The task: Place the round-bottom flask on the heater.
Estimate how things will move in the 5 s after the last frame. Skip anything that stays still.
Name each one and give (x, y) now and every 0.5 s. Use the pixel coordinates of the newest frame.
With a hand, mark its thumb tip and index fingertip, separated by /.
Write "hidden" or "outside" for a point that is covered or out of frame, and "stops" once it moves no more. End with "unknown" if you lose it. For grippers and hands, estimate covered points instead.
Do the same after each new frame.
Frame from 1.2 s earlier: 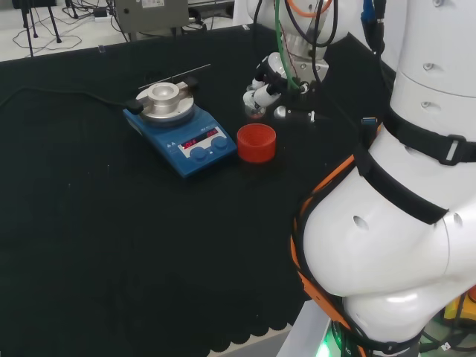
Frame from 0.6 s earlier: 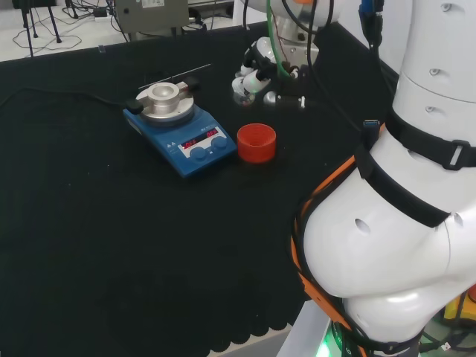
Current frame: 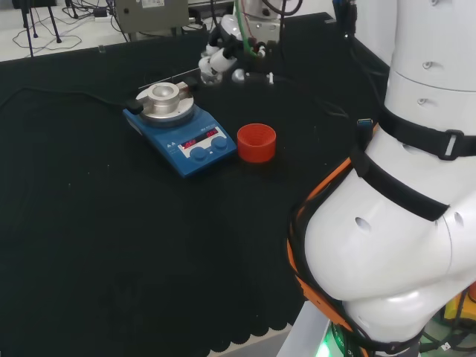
round-bottom glass flask: (210, 74) (181, 68) (161, 73) (161, 74) (162, 76) (165, 80) (164, 82) stops
robot hand: (210, 68)/(205, 56) (182, 61)/(176, 50) (163, 65)/(155, 54) (164, 66)/(156, 56) (165, 68)/(158, 57) (168, 71)/(161, 62) (167, 72)/(159, 64) (165, 74)/(157, 65) (164, 76)/(155, 68) (167, 77)/(158, 68) (166, 75)/(165, 61)

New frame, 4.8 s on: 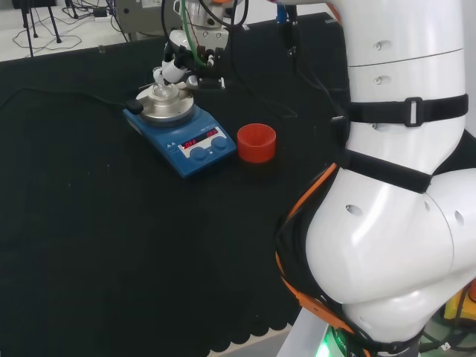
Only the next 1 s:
robot hand: (166, 75)/(166, 63) (167, 76)/(164, 57) (167, 73)/(169, 45)

